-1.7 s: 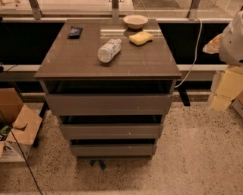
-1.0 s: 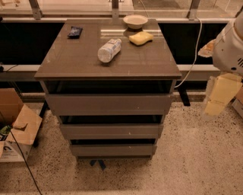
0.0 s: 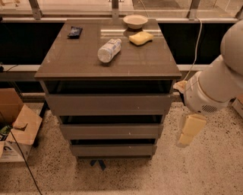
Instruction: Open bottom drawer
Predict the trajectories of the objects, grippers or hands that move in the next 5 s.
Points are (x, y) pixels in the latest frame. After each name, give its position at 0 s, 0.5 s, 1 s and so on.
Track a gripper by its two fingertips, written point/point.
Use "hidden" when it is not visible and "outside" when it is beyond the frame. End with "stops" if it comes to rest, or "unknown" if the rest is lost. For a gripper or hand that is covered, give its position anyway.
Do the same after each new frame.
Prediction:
robot gripper with yellow fingers: (174, 86)/(181, 145) (167, 95)/(172, 150) (160, 104)/(163, 154) (151, 113)/(152, 159) (143, 121)/(142, 165) (144, 127)/(140, 168) (143, 129)/(137, 169) (143, 134)/(135, 172) (145, 139)/(133, 174) (146, 144)/(133, 174) (147, 147)/(133, 173)

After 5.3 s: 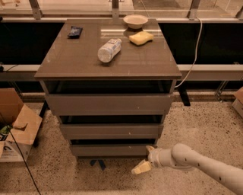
robot gripper with yellow fingers: (147, 147)/(133, 173) (147, 147)/(132, 171) (147, 145)/(130, 167) (146, 142)/(128, 161) (144, 139)/(127, 158) (143, 139)/(126, 157) (142, 140)/(124, 157) (142, 141)/(125, 155) (141, 141)/(125, 156) (137, 145)/(128, 153) (133, 148)/(130, 152)

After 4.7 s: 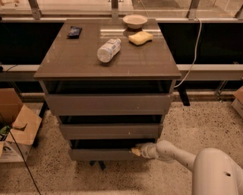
gray bottom drawer: (113, 151) (113, 152) (113, 152) (113, 152) (113, 152) (113, 152) (113, 152) (113, 154) (113, 156) stops
robot gripper with yellow fingers: (134, 147)/(130, 152) (133, 149)/(130, 152) (132, 149)/(130, 153) (134, 147)/(129, 154) (140, 143)/(124, 159) (139, 144)/(126, 160) (136, 149)/(129, 160) (134, 156)/(131, 162) (134, 160)/(132, 166) stops

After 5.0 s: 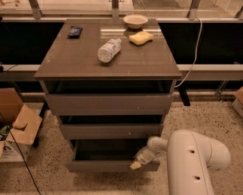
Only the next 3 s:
gray bottom drawer: (113, 157) (113, 157) (113, 157) (113, 159) (113, 162) (112, 165) (112, 165)
robot gripper with yellow fingers: (134, 160)/(131, 167) (136, 158)/(131, 175) (139, 157)/(132, 182) (138, 164)/(133, 181) (137, 172)/(135, 179) (139, 175)/(135, 189) (143, 171)/(136, 193)

